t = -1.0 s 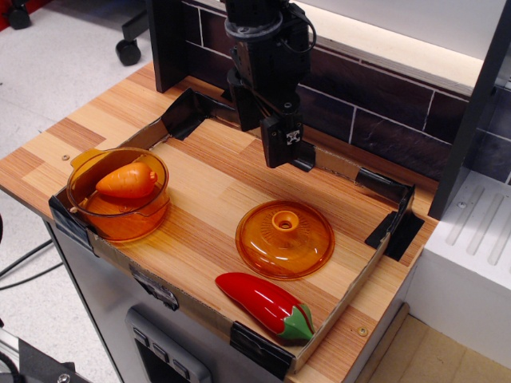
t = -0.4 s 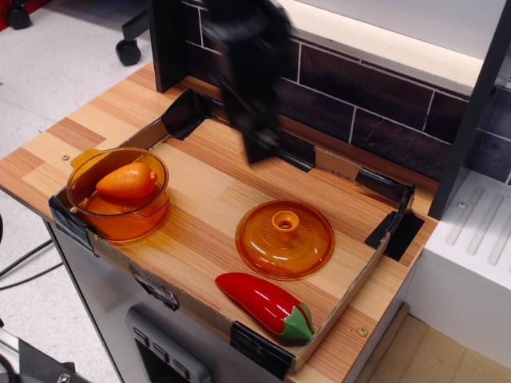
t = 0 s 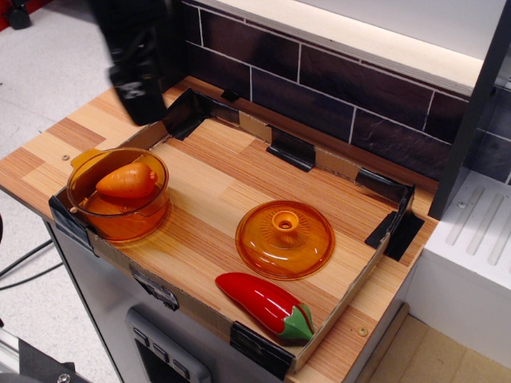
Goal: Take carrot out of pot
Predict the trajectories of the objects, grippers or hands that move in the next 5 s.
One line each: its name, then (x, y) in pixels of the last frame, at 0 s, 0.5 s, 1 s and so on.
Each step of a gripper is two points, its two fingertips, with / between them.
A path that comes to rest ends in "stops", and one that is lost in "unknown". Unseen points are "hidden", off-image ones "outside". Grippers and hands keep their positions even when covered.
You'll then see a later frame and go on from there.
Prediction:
orange toy carrot: (129, 181) (129, 181) (129, 181) (130, 185) (130, 190) (127, 188) (118, 180) (121, 91) (188, 114) (191, 130) (193, 145)
black robot gripper: (148, 121)/(145, 86) (87, 147)/(100, 105) (108, 186)/(123, 146) (122, 208)/(138, 168) (122, 217)/(138, 176) (122, 208)/(132, 179) (112, 199)/(122, 171) (120, 111)/(122, 85) (192, 130)/(183, 108) (197, 139)/(184, 119) (201, 148)/(186, 131)

